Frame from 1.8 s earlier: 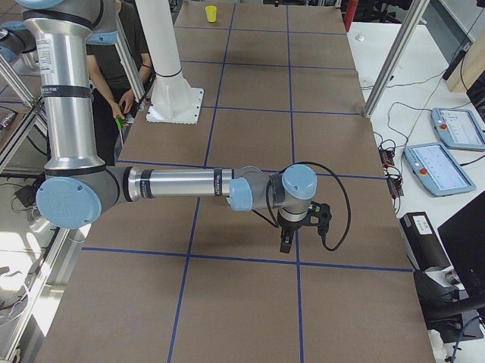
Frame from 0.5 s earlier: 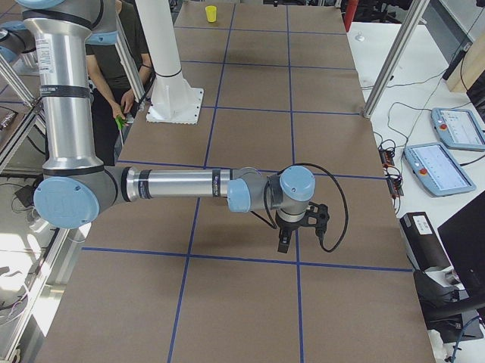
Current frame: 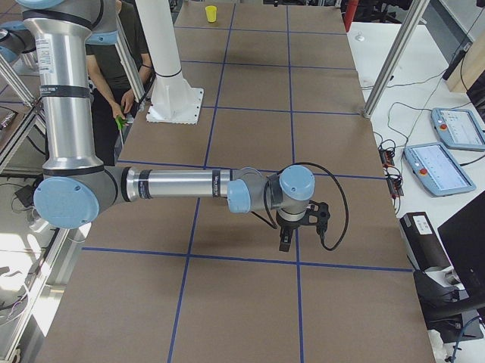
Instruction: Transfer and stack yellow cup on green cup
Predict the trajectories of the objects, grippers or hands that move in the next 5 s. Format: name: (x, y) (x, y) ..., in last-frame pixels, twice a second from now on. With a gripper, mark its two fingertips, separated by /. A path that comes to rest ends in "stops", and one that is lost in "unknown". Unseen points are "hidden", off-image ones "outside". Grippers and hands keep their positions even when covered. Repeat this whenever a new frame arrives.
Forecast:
robot's left gripper: (272, 5)/(272, 11) (272, 9)/(271, 14) (266, 11)/(270, 17) (263, 16)/(271, 22) (253, 22)/(263, 27) (234, 22)/(246, 26) (219, 18)/(231, 19) (209, 20)/(220, 19) (200, 23)/(211, 23) stops
robot's right gripper: (287, 221)/(284, 246) (287, 219)/(284, 244) (287, 216)/(285, 241) (284, 214)/(283, 238) (281, 211)/(280, 235) (279, 209)/(279, 232) (278, 206)/(278, 228) (277, 204)/(278, 227) (276, 204)/(278, 227) (274, 204)/(276, 227) (272, 205)/(273, 228)

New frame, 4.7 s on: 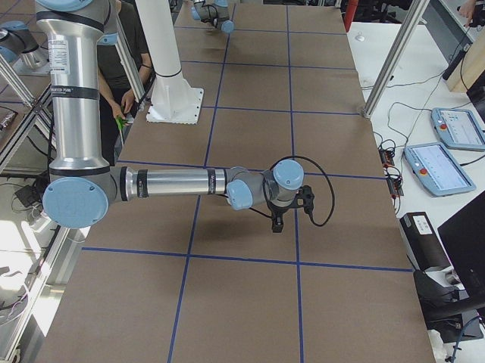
robot's left gripper: (199, 20)/(210, 19) (199, 21)/(210, 20) (201, 19)/(212, 19) (203, 16)/(214, 15) (203, 16)/(214, 15) (203, 18)/(215, 17) (203, 18)/(214, 18) (204, 17)/(212, 17) (204, 9)/(212, 9) (210, 4)/(219, 6) (222, 7)/(230, 9)

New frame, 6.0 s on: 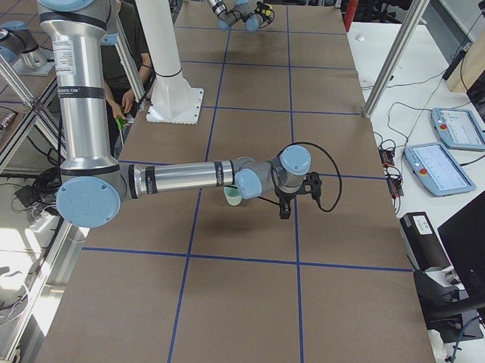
yellow cup: (266, 12) (279, 29) (293, 45) (301, 62) (296, 76) hidden (269, 98) (266, 98) (264, 99) (261, 99) (259, 99)
robot's left gripper: (261, 18)/(269, 22) (283, 27)/(291, 32) (296, 45)/(301, 50) (297, 66)/(299, 72) (291, 82)/(289, 88) (282, 94)/(275, 99) (271, 100)/(261, 105) (269, 100)/(259, 104) (267, 100)/(257, 104) stops
robot's right gripper: (282, 191)/(284, 213) (291, 184)/(294, 206) (300, 179)/(303, 201) (308, 160)/(311, 181) (312, 133)/(314, 152) (298, 108)/(301, 125) (284, 93)/(285, 110) (274, 91)/(275, 108) (267, 92)/(268, 108) stops

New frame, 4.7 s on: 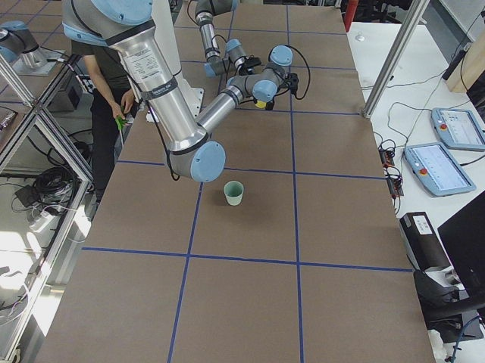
yellow cup: (260, 99) (259, 99) (258, 98) (257, 98) (257, 97) (257, 97) (264, 103) (271, 109) (265, 127) (253, 151) (242, 174)
robot's left gripper: (265, 101)/(254, 105) (264, 100)/(253, 104) (263, 101)/(252, 105) (263, 101)/(252, 105) (262, 101)/(251, 105) (262, 97)/(247, 102) (262, 94)/(247, 100) (262, 93)/(247, 98) (280, 84)/(268, 91) (295, 79)/(287, 88) (299, 77)/(291, 86)
robot's right gripper: (267, 93)/(267, 109) (265, 94)/(265, 108) (264, 96)/(264, 105) (264, 96)/(264, 104) (263, 97)/(263, 102) (262, 98)/(262, 99) (266, 97)/(266, 98) (274, 114)/(274, 114) (261, 140)/(261, 141) (244, 164)/(244, 165) (240, 181)/(239, 182)

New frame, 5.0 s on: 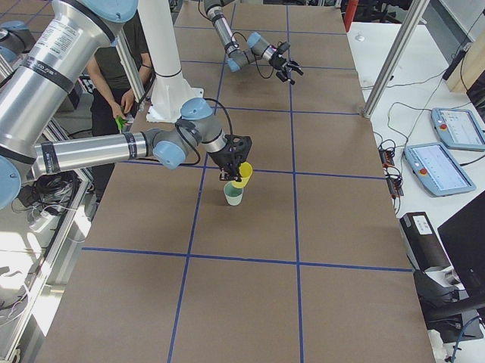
yellow cup: (242, 175) (238, 179) (236, 182) (236, 183) (236, 184) (235, 190) stops
robot's left gripper: (299, 77)/(291, 86) (299, 77)/(292, 86) (299, 77)/(291, 86) (299, 77)/(291, 86) (299, 77)/(292, 86) (299, 78)/(291, 86) (304, 76)/(297, 85) (318, 61)/(313, 72) (321, 39)/(319, 50) (317, 20)/(315, 29) (302, 2)/(300, 7)
robot's right gripper: (240, 181)/(239, 182) (236, 186)/(235, 187) (235, 186)/(235, 187) (235, 186)/(235, 187) (236, 187)/(235, 188) (237, 184)/(235, 192) (246, 172)/(240, 192) (274, 181)/(270, 202) (298, 185)/(299, 206) (301, 207)/(306, 230) (300, 212)/(305, 236)

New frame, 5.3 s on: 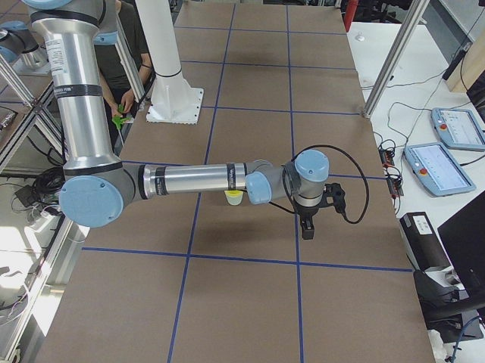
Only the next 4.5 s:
robot's left gripper: outside/(291, 2) outside/(282, 4) (280, 0)/(279, 6) (278, 1)/(277, 7) stops
robot's right gripper: (301, 212)/(305, 236) (300, 213)/(304, 237) (297, 213)/(302, 238) (290, 212)/(295, 237) (284, 215)/(288, 239) (284, 214)/(288, 239) (283, 214)/(287, 239) stops

